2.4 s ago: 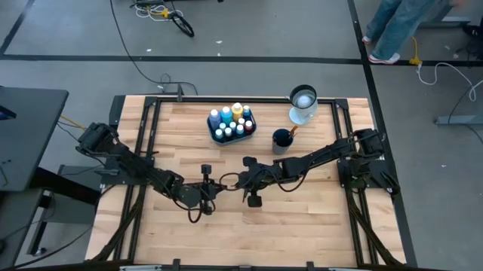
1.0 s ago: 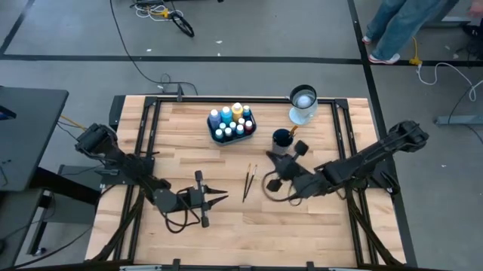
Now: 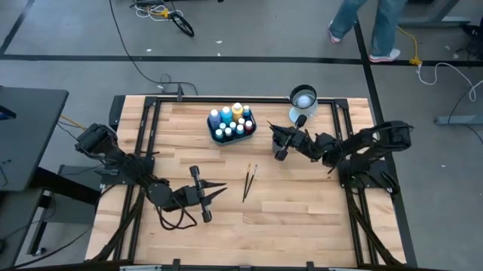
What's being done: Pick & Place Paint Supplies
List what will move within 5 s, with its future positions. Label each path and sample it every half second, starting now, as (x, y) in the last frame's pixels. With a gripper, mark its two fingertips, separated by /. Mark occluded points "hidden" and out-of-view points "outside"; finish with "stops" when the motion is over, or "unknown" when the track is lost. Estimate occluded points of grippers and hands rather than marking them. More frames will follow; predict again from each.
long thin paintbrush: (246, 183) (246, 183) (246, 183) (246, 183) (246, 183) (246, 183) (246, 183) (246, 183) (246, 183) (241, 170) (231, 161)
robot's left gripper: (226, 184)/(227, 188) (226, 183)/(227, 186) (225, 182)/(226, 186) (225, 182)/(226, 185) (225, 181)/(226, 184) (225, 181)/(226, 184) (225, 181)/(226, 184) (225, 174)/(226, 177) (225, 167)/(227, 171) stops
robot's right gripper: (270, 127)/(270, 126) (272, 122)/(272, 121) (271, 122)/(273, 120) (270, 124)/(272, 121) (268, 127)/(271, 122) (248, 170)/(248, 160) (256, 182)/(254, 174) (256, 175)/(254, 168) (257, 174)/(254, 168) (258, 174)/(257, 173) (259, 179)/(259, 179)

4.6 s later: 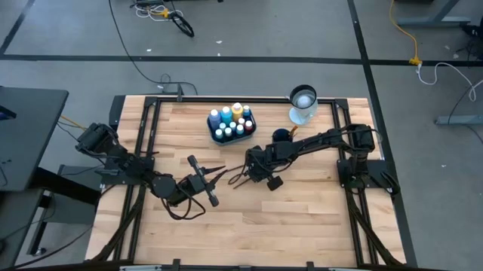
long thin paintbrush: (239, 167) (229, 160) (220, 154) stops
short thin paintbrush: (248, 181) (250, 180) (251, 179) (248, 175) (248, 182) (248, 183) (248, 183) (249, 182) (253, 179) (256, 175) (267, 156)
robot's left gripper: (226, 166)/(227, 169) (226, 166)/(227, 169) (225, 166)/(227, 169) (231, 165)/(233, 169) (239, 171)/(238, 181) (234, 173)/(234, 183) (234, 172)/(234, 181) (234, 171)/(234, 181) (234, 171)/(234, 181) (233, 160)/(235, 170) (226, 141)/(231, 150)
robot's right gripper: (258, 175)/(258, 175) (259, 180)/(259, 180) (263, 171)/(263, 171) (258, 171)/(258, 171) (253, 178)/(253, 178) (263, 191)/(263, 186) (264, 190)/(263, 183) (264, 186)/(264, 179) (266, 183)/(266, 183) (270, 170)/(270, 170) (287, 138)/(287, 138)

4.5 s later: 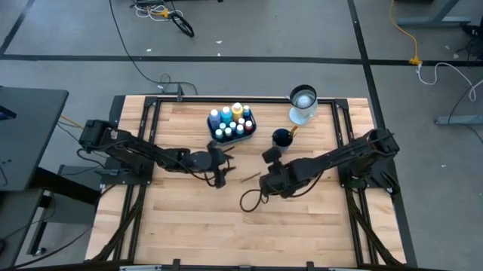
short thin paintbrush: (256, 175) (267, 156) (279, 137) (285, 134) hidden hidden hidden hidden (287, 139) stops
robot's left gripper: (233, 160)/(235, 170) (226, 141)/(231, 150) (224, 137)/(229, 145) (224, 135)/(229, 143) (224, 135)/(229, 143) (224, 136)/(229, 144) (218, 145)/(223, 153) (211, 152)/(215, 159) (206, 153)/(210, 160) (213, 152)/(216, 160) (214, 155)/(215, 158)
robot's right gripper: (270, 170)/(270, 170) (287, 138)/(287, 138) (297, 128)/(297, 128) (302, 122)/(302, 122) (298, 122)/(298, 122) (293, 130)/(291, 129) (284, 124)/(281, 122) (278, 129)/(279, 125) (253, 158)/(254, 153) (233, 164)/(235, 157) (232, 166)/(234, 155)

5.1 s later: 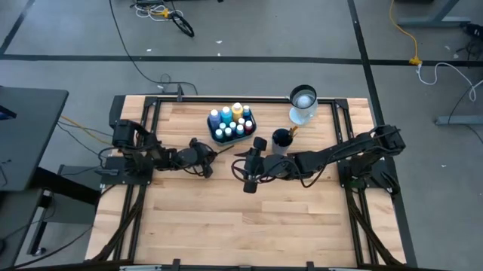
long thin paintbrush: (220, 154) (223, 165) (225, 175) (223, 179) (223, 179) (223, 179) (224, 178) (230, 181) (237, 182) (260, 175) (264, 166)
robot's left gripper: (214, 156)/(215, 156) (219, 165)/(219, 165) (219, 173)/(219, 173) (218, 173)/(218, 173) (219, 173)/(219, 174) (219, 173)/(219, 173) (219, 173)/(219, 173) (219, 172)/(219, 172) (218, 170)/(219, 171) (219, 169)/(219, 170) (233, 175)/(233, 179)
robot's right gripper: (232, 167)/(234, 156) (232, 171)/(234, 160) (238, 187)/(239, 178) (244, 182)/(246, 174) (248, 178)/(249, 172) (247, 179)/(248, 173) (247, 178)/(247, 177) (250, 181)/(250, 181) (254, 181)/(254, 181) (266, 166)/(266, 166) (270, 173)/(270, 172)

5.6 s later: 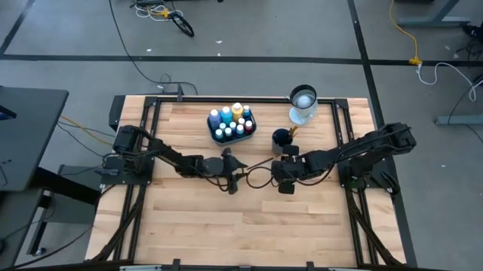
long thin paintbrush: (263, 163) (262, 163) (264, 170) (267, 180) (269, 186) (269, 185) (269, 185) (267, 178) (269, 158) (275, 139) (284, 125)
robot's left gripper: (247, 167)/(248, 174) (256, 163)/(258, 169) (254, 167)/(254, 168) (254, 190)/(254, 191) (255, 190)/(255, 191) (255, 188)/(255, 189) (256, 187)/(256, 188) (258, 179)/(258, 184) (249, 156)/(250, 165) (225, 136)/(228, 144) (212, 127)/(216, 134)
robot's right gripper: (278, 172)/(278, 165) (276, 173)/(277, 167) (276, 174)/(276, 169) (278, 181)/(278, 174) (287, 189)/(287, 181) (285, 188)/(285, 181) (284, 184)/(284, 184) (284, 180)/(284, 180) (294, 156)/(294, 156) (300, 129)/(300, 129) (304, 107)/(304, 107)

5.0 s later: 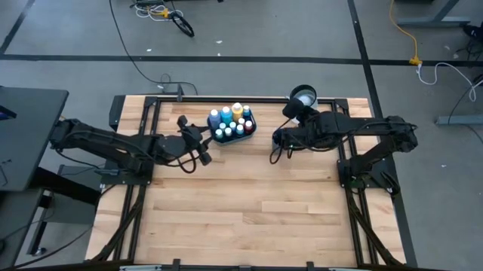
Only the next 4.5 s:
long thin paintbrush: (284, 125) (282, 131) (281, 134) stops
robot's left gripper: (212, 127)/(216, 134) (210, 126)/(215, 133) (195, 116)/(200, 123) (172, 105)/(177, 112) (164, 105)/(169, 112) (165, 113)/(169, 121) (171, 124)/(174, 132) (183, 134)/(185, 141) stops
robot's right gripper: (304, 107)/(304, 107) (292, 112)/(292, 112) (287, 126)/(286, 126) (284, 125)/(282, 124) (286, 125)/(286, 124) (278, 143)/(278, 142) (274, 150)/(274, 149) (291, 148)/(291, 148) (301, 151)/(301, 150) (301, 154)/(301, 153)

